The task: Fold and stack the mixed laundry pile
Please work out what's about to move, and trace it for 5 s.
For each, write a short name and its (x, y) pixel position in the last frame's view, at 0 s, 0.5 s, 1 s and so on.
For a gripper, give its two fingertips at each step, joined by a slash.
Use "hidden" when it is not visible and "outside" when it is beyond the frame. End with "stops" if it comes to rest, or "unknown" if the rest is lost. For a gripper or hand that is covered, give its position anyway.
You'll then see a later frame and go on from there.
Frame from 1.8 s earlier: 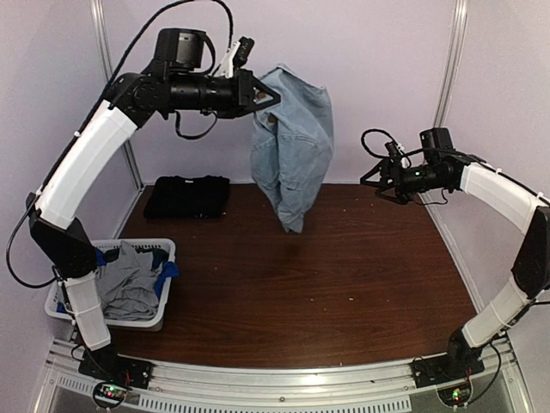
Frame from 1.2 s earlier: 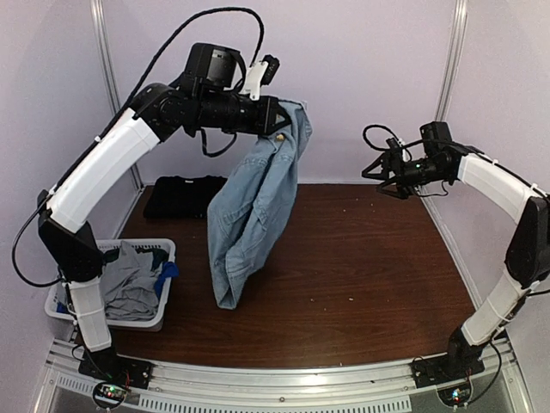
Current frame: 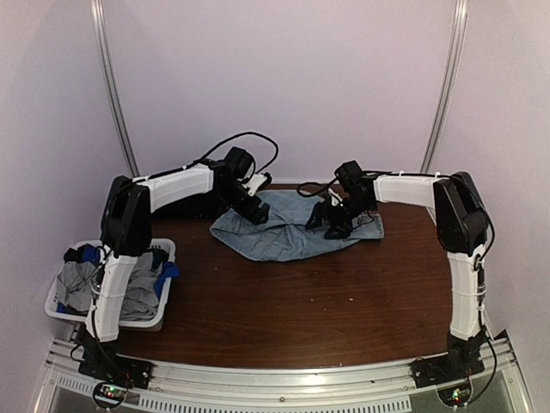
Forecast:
light blue denim skirt: (289, 226) (290, 226) (290, 247) (281, 253) (279, 254) (282, 254) (287, 252) (291, 250) (306, 250) (315, 257) (317, 260)
robot's left gripper: (247, 208)/(268, 221) (272, 222)/(273, 223) (285, 221)/(286, 221) (236, 233)/(256, 229) (199, 255)/(226, 254) (202, 261)/(229, 267) (211, 270)/(236, 290) (240, 263)/(261, 292) (223, 252)/(248, 273) (212, 261)/(236, 276) (241, 281)/(263, 301)
robot's right gripper: (306, 228)/(325, 237) (313, 243)/(328, 247) (352, 228)/(366, 233) (327, 236)/(346, 236) (284, 268)/(303, 261) (295, 283)/(305, 277) (323, 252)/(324, 252) (324, 246)/(324, 246) (349, 260)/(349, 260) (353, 278)/(372, 279) (341, 270)/(361, 266)

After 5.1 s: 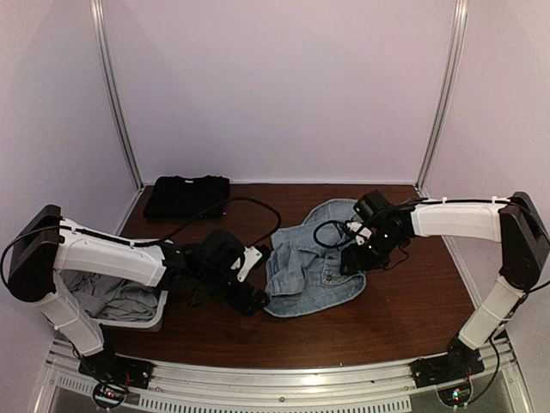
light blue denim skirt: (317, 260) (317, 260) (319, 247) (320, 219) (321, 169) (292, 161) (285, 225) (283, 255) (283, 255) (282, 253) (273, 249)
robot's left gripper: (245, 281)/(268, 302) (254, 282)/(277, 304) (253, 279)/(270, 293) (261, 234)/(261, 234) (249, 114)/(249, 114) (237, 125)/(238, 125) (201, 256)/(223, 277) (238, 274)/(251, 289) (243, 288)/(250, 308) (247, 275)/(248, 276) (228, 235)/(230, 235)
robot's right gripper: (341, 274)/(361, 269) (341, 285)/(360, 273) (360, 271)/(361, 270) (374, 196)/(375, 197) (374, 101)/(375, 103) (348, 105)/(349, 106) (354, 247)/(378, 254) (346, 261)/(364, 271) (349, 282)/(368, 294) (349, 284)/(369, 296) (334, 264)/(356, 261)

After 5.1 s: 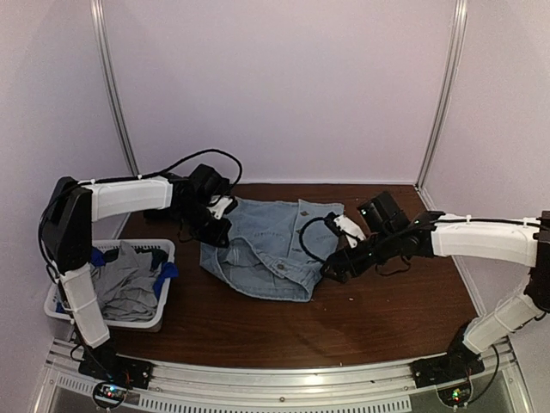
light blue denim skirt: (271, 248) (271, 248) (269, 246) (266, 244) (264, 238) (266, 237) (283, 210) (313, 165) (311, 135) (300, 132) (305, 246)
robot's left gripper: (226, 245)/(227, 245) (221, 257)/(222, 257) (218, 261)/(219, 261) (210, 241)/(222, 241) (198, 250)/(213, 258) (227, 278)/(240, 285) (247, 210)/(248, 210) (247, 75)/(248, 76) (258, 113)/(259, 113) (252, 128)/(255, 132) (211, 213)/(232, 243)
robot's right gripper: (321, 274)/(342, 260) (307, 302)/(316, 270) (297, 307)/(300, 280) (301, 281)/(301, 279) (312, 247)/(313, 246) (311, 246)/(312, 245) (332, 206)/(334, 206) (374, 73)/(376, 73) (359, 115)/(360, 115) (366, 125)/(372, 124) (376, 207)/(400, 205)

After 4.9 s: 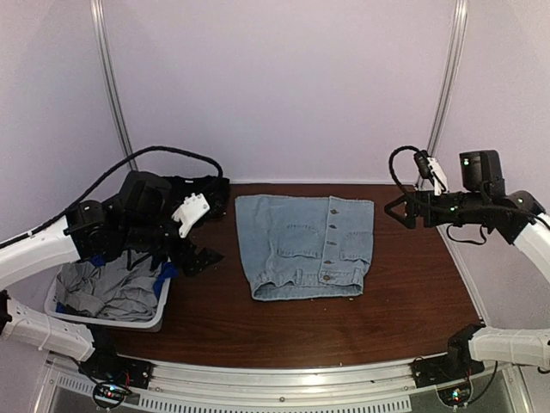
light blue denim skirt: (305, 246) (305, 246) (305, 255) (305, 256) (305, 256) (305, 256) (306, 256) (306, 260) (305, 270) (304, 273) (305, 276)
robot's left gripper: (203, 226)/(223, 258) (257, 224)/(278, 239) (250, 288)/(259, 301) (266, 266)/(275, 282) (296, 281)/(301, 298) (300, 281)/(302, 295) (297, 285)/(298, 296) (305, 277)/(305, 278) (299, 314)/(299, 314) (305, 303)/(305, 303) (303, 313)/(303, 324)
robot's right gripper: (384, 211)/(407, 208) (347, 243)/(358, 245) (355, 286)/(360, 287) (351, 257)/(361, 257) (364, 290)/(380, 298) (366, 296)/(382, 305) (364, 296)/(381, 306) (365, 288)/(381, 301) (367, 286)/(380, 299) (369, 299)/(370, 300) (369, 284)/(369, 284)

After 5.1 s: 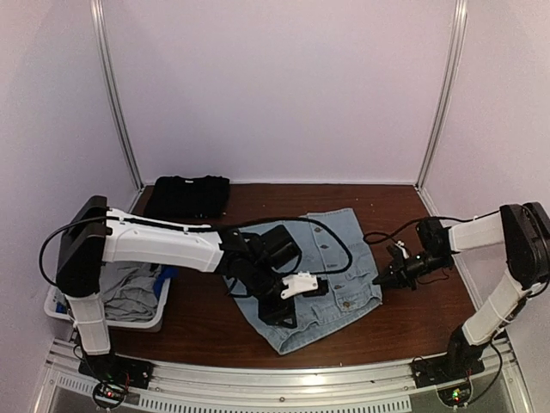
light blue denim skirt: (305, 277) (314, 266) (308, 265) (297, 267) (293, 272) (288, 279) (288, 279) (286, 283) (281, 291) (277, 299) (277, 299)
robot's left gripper: (293, 310)/(295, 326) (254, 277)/(260, 286) (276, 324)/(279, 337) (246, 257)/(257, 264) (244, 306)/(250, 312) (250, 268)/(262, 278) (238, 210)/(253, 215) (234, 216)/(248, 221) (236, 227)/(246, 232) (237, 236)/(246, 241) (244, 210)/(256, 216)
robot's right gripper: (374, 283)/(374, 283) (378, 258)/(379, 258) (367, 215)/(379, 217) (334, 272)/(343, 276) (339, 284)/(348, 287) (353, 228)/(362, 234) (342, 216)/(353, 222) (333, 220)/(347, 223) (344, 247)/(345, 247) (350, 256)/(363, 257) (346, 255)/(359, 256)

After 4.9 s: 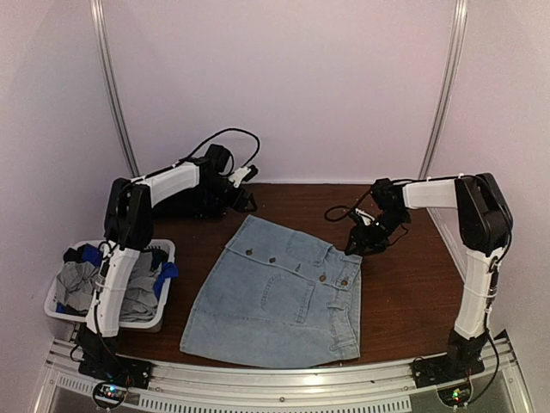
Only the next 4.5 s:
light blue denim skirt: (277, 299) (277, 299) (281, 294) (289, 274) (292, 272) (295, 293) (294, 293) (288, 286) (279, 268) (279, 268)
robot's left gripper: (244, 204)/(256, 211) (248, 216)/(258, 221) (257, 220)/(258, 221) (245, 203)/(246, 203) (235, 212)/(235, 213) (223, 269)/(234, 288) (238, 264)/(248, 291) (220, 261)/(225, 271) (214, 245)/(219, 259) (221, 246)/(226, 259)
robot's right gripper: (346, 254)/(360, 255) (351, 261)/(355, 261) (352, 252)/(354, 252) (350, 224)/(351, 224) (356, 227)/(357, 227) (353, 287)/(361, 281) (345, 300)/(356, 291) (329, 298)/(334, 294) (333, 271)/(343, 263) (343, 285)/(349, 280)

